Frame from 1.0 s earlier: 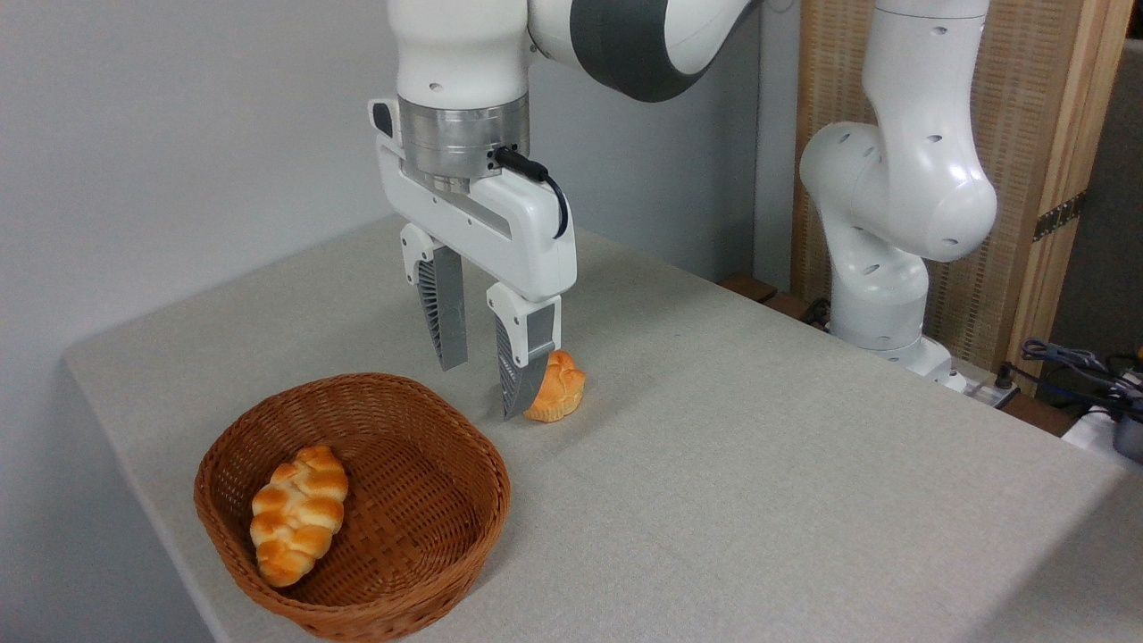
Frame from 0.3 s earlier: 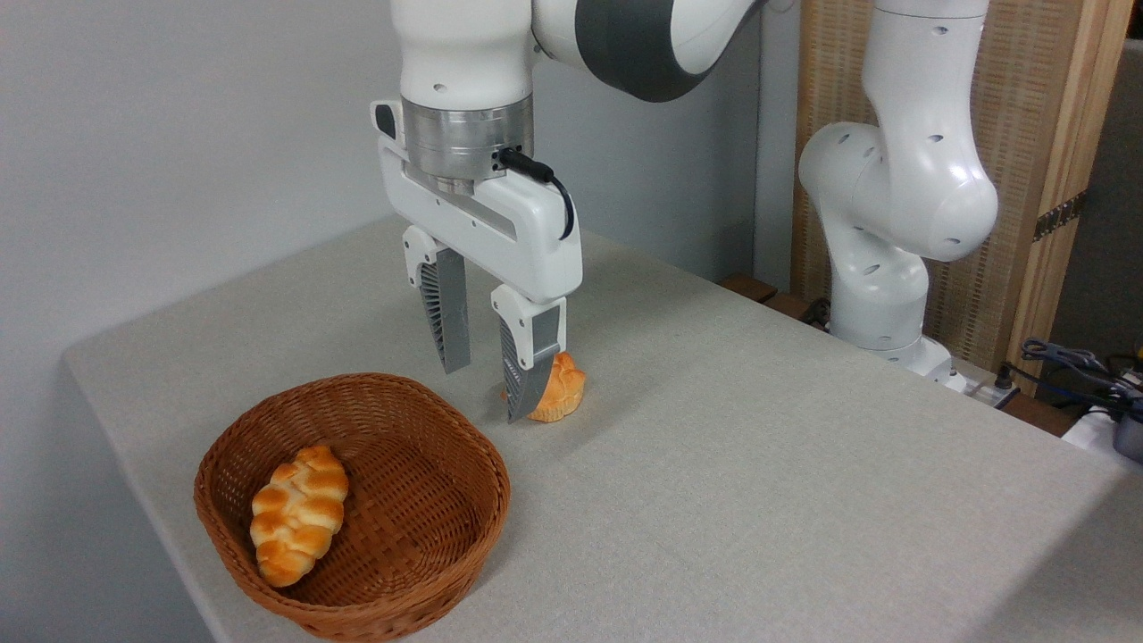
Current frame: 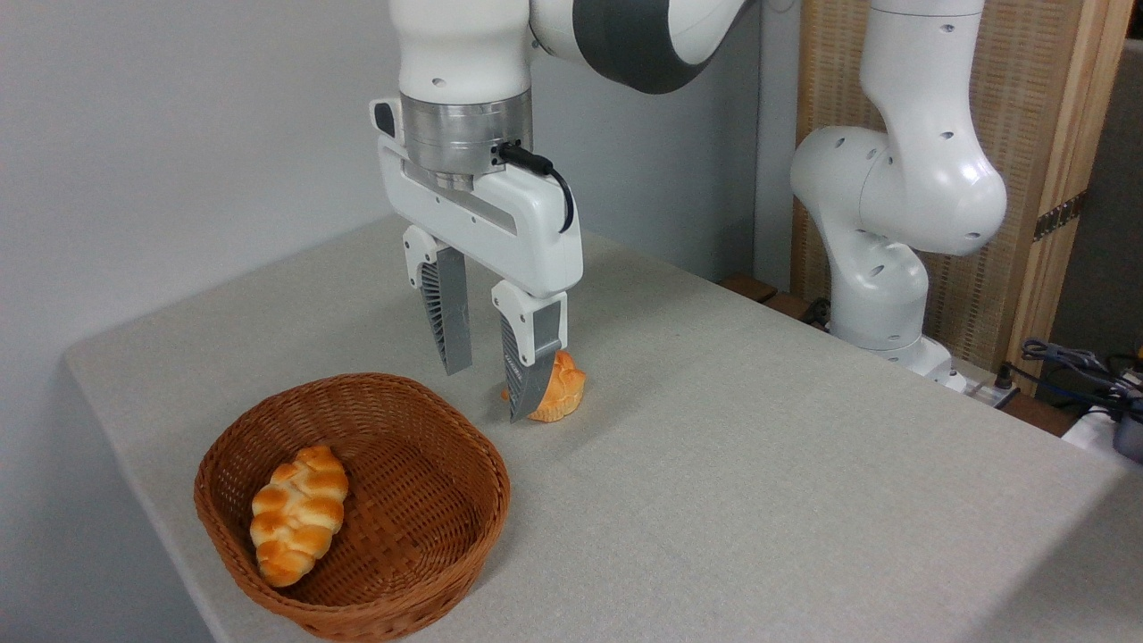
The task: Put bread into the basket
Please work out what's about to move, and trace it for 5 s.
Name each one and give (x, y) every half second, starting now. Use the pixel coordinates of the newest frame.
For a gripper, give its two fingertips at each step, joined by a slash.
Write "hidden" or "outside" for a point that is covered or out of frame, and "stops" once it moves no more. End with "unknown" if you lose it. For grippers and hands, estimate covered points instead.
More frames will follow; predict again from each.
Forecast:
small golden bread roll: (543, 386) (543, 386) (543, 386) (543, 386) (543, 386) (539, 379) (534, 373) (524, 368) (475, 382) (413, 409) (395, 436)
white gripper with grey fingers: (459, 370)/(523, 418) (464, 373)/(529, 422) (495, 368)/(552, 413) (518, 352)/(561, 393) (530, 359)/(565, 397) (534, 368)/(564, 403) (530, 368)/(556, 400) (519, 360)/(540, 385) (470, 369)/(493, 396) (409, 385)/(439, 423) (403, 389)/(448, 439)

